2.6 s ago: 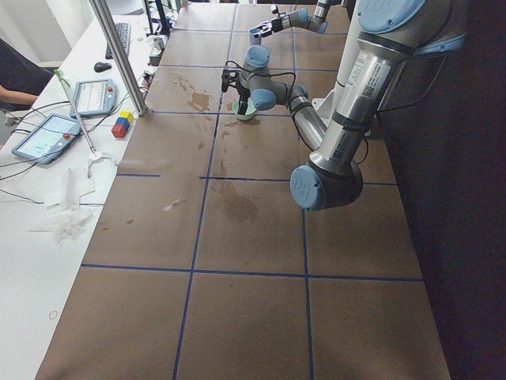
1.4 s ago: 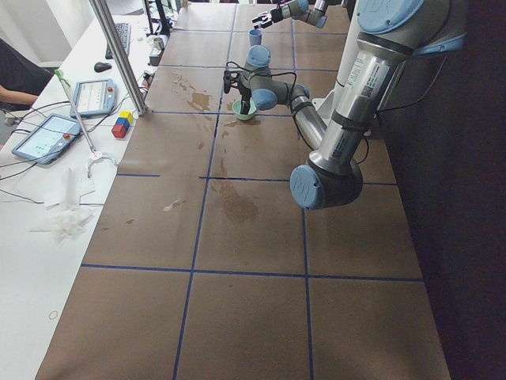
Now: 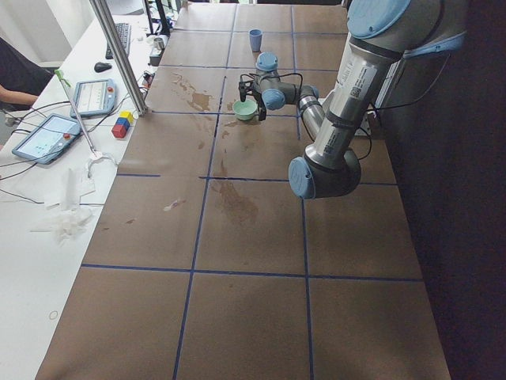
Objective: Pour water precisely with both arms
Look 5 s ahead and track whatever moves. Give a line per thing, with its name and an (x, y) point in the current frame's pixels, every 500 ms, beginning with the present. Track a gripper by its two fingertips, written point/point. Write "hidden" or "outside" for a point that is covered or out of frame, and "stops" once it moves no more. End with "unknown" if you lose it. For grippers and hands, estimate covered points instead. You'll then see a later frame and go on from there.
green bowl: (244, 110) (244, 110) (244, 110) (244, 110) (244, 110) (243, 111) (241, 112) (239, 112) (236, 128) (232, 147) (229, 163)
robot's left gripper: (261, 120)/(259, 104) (258, 119)/(256, 104) (253, 122)/(251, 108) (250, 126)/(247, 114) (250, 125)/(247, 116) (249, 120)/(249, 118) (248, 118)/(248, 117) (244, 121)/(244, 121) (240, 133)/(240, 133) (235, 153)/(235, 152) (234, 175)/(234, 175)

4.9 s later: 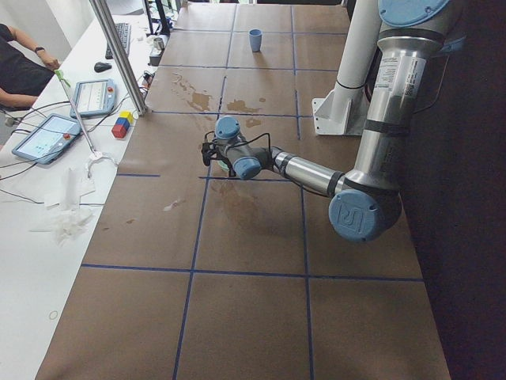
green bowl: (229, 163) hidden hidden hidden hidden hidden hidden hidden (242, 215) hidden hidden
robot's left gripper: (234, 172)/(234, 171) (235, 199)/(235, 198) (236, 218)/(236, 218) (239, 225)/(239, 224) (239, 231)/(240, 224) (229, 236)/(231, 214) (215, 252)/(221, 226) (218, 256)/(223, 228) (241, 256)/(245, 228) (249, 257)/(252, 228) (251, 253)/(254, 224)

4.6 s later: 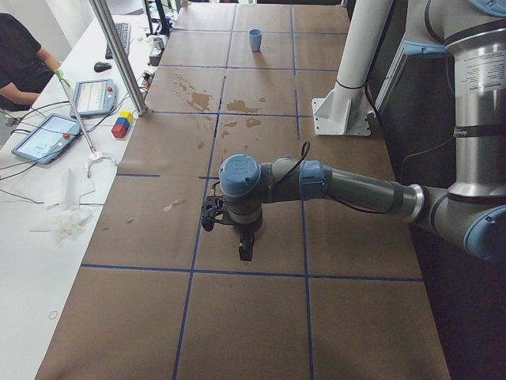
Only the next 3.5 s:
robot's left gripper: (249, 256)/(253, 227) (251, 253)/(254, 224) (252, 253)/(254, 223) (250, 258)/(253, 229) (248, 263)/(252, 234) (246, 267)/(250, 238) (248, 270)/(251, 241) (248, 277)/(252, 248)

